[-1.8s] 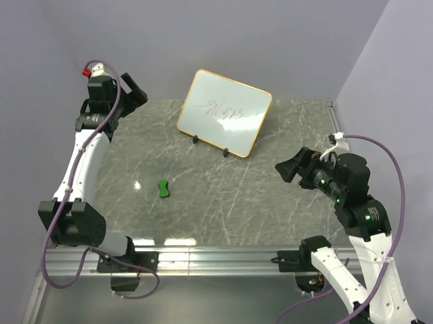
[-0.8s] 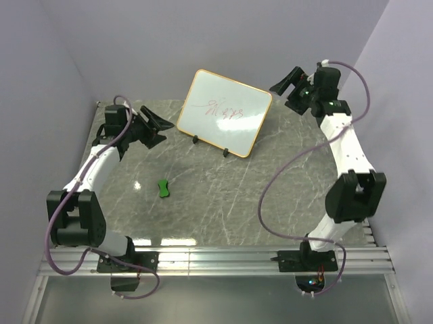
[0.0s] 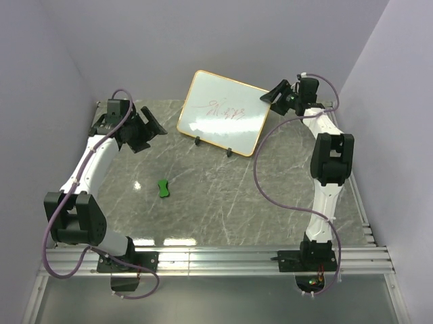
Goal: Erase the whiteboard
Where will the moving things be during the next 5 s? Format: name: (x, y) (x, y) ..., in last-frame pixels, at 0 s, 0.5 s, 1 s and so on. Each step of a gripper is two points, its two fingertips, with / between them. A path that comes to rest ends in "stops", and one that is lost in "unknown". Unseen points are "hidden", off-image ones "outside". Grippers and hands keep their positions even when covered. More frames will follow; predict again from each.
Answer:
yellow-framed whiteboard: (225, 113) (221, 113) (223, 115) (224, 117) (223, 117) (218, 122) (217, 127) (217, 130) (216, 129) stops
green bone-shaped eraser: (163, 188) (163, 188) (163, 188) (161, 187) (163, 174) (197, 134) (226, 130) (210, 142) (210, 158) (220, 138) (203, 153)
robot's left gripper: (150, 145)/(166, 132) (149, 169)/(166, 157) (155, 191)/(170, 184) (157, 191)/(166, 188) (158, 182)/(163, 181) (192, 126)/(197, 125) (232, 132)/(236, 132) (208, 140)/(212, 139) (209, 160)/(214, 160) (219, 138)/(223, 138) (200, 158)/(205, 157)
robot's right gripper: (261, 98)/(268, 106) (257, 95)/(257, 95) (258, 99)/(258, 99) (259, 100)/(259, 100) (257, 100)/(257, 100) (251, 108)/(251, 108) (250, 126)/(250, 126) (248, 135)/(248, 135) (246, 134)/(247, 135) stops

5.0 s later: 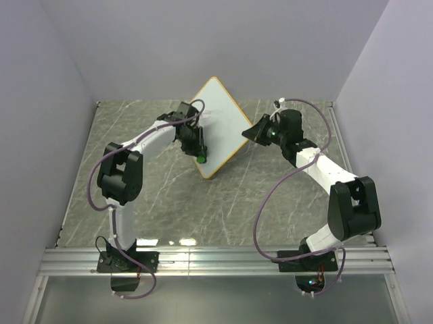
green bone-shaped eraser: (202, 155) (220, 134) (193, 135) (212, 127) (200, 132) (220, 129) (208, 127) (193, 125) (188, 123) (221, 115) (219, 112)
robot's left gripper: (201, 156)/(206, 155) (218, 135)/(223, 134) (194, 137)/(198, 135) (221, 123)/(225, 122) (194, 138)/(198, 136) (225, 130)/(229, 128) (208, 129)/(212, 127) (201, 129)/(204, 127) (188, 126)/(191, 123) (220, 117)/(223, 116) (221, 116)/(224, 114)
robot's right gripper: (244, 134)/(244, 134) (244, 135)/(244, 135) (244, 137)/(244, 137) (243, 135)/(244, 135) (244, 136)/(244, 136) (246, 136)/(246, 136) (246, 136)/(246, 136) (246, 136)/(246, 136) (245, 139)/(245, 139) (246, 142)/(247, 143) (247, 143)/(247, 144)

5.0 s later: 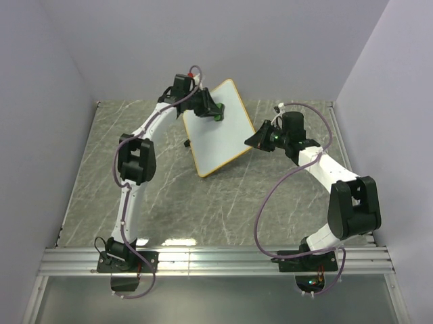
yellow-framed whiteboard: (218, 128) (218, 132) (218, 134) (219, 136) (220, 139) (219, 139) (219, 140) (219, 132) (217, 121) (215, 108) (226, 118)
green bone-shaped eraser: (219, 112) (204, 110) (224, 117) (218, 109) (199, 106) (218, 115) (231, 124) (214, 142) (203, 146) (190, 144) (169, 147)
robot's left gripper: (218, 115)/(221, 113) (200, 113)/(203, 112) (218, 117)/(221, 117) (225, 114)/(229, 114) (198, 110)/(202, 109) (216, 118)/(220, 118) (232, 127)/(236, 126) (213, 146)/(217, 145) (209, 153)/(213, 152) (189, 146)/(193, 144) (168, 150)/(173, 148)
robot's right gripper: (247, 143)/(248, 144) (242, 154)/(243, 154) (241, 160)/(242, 160) (242, 162)/(243, 162) (242, 165)/(244, 166) (240, 169)/(242, 169) (239, 170)/(242, 171) (239, 156)/(242, 157) (237, 135)/(239, 136) (237, 106)/(237, 106) (253, 122)/(253, 122)

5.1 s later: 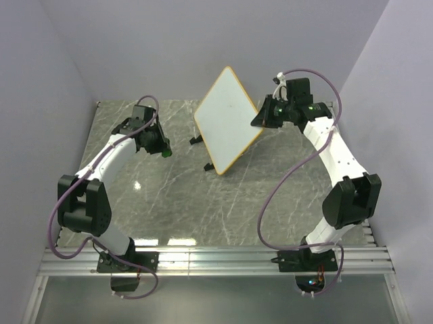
yellow-framed whiteboard: (227, 120) (227, 121) (229, 133) (224, 127) (225, 126) (228, 128) stops
green bone-shaped eraser: (166, 148) (156, 161) (148, 161) (152, 160) (155, 159) stops
robot's left gripper: (164, 150)/(169, 148) (153, 162)/(158, 160) (145, 163)/(150, 160) (149, 161)/(154, 159) (152, 161)/(157, 158) (152, 165)/(157, 163) (146, 162)/(159, 157) (146, 159)/(161, 152) (141, 153)/(156, 146) (140, 161)/(157, 149) (137, 147)/(156, 135)
robot's right gripper: (253, 123)/(253, 123) (254, 133)/(254, 133) (258, 148)/(258, 148) (252, 137)/(252, 137) (252, 134)/(252, 134) (248, 142)/(258, 142) (249, 136)/(264, 137) (261, 127)/(280, 128) (261, 140)/(277, 144) (264, 177)/(278, 179) (268, 191)/(282, 192)

